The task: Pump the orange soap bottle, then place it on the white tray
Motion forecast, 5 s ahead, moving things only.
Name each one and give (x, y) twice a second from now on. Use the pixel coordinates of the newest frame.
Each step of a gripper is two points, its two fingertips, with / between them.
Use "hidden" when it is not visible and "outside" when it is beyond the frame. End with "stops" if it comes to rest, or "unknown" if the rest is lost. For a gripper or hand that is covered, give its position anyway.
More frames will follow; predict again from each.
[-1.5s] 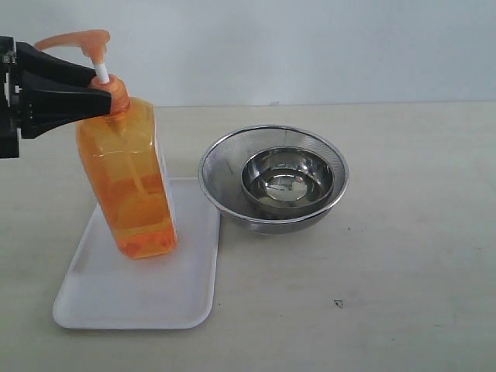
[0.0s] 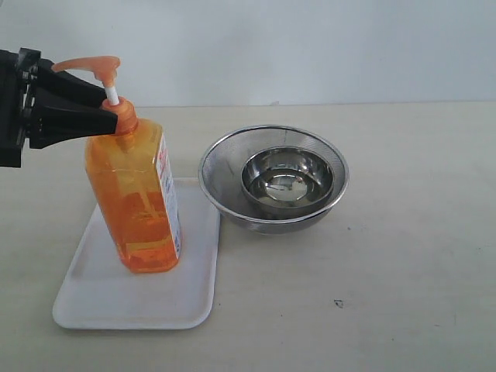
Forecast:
robot's left gripper: (115, 102)/(117, 123) (115, 102)/(117, 123) (112, 97)/(120, 127) (87, 104)/(97, 123) (77, 125)/(89, 122) (65, 157)/(79, 164) (32, 225)/(68, 251) (37, 228)/(69, 256) (2, 158)/(41, 176) outside/(39, 175) (2, 160)/(39, 171)

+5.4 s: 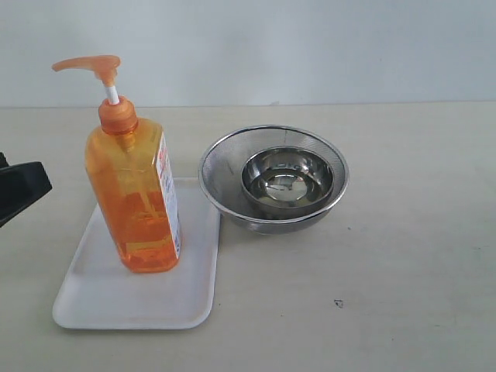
robot's left gripper: (3, 161)/(40, 171) outside/(29, 174) outside/(33, 162) outside/(37, 224) outside outside outside outside outside outside outside

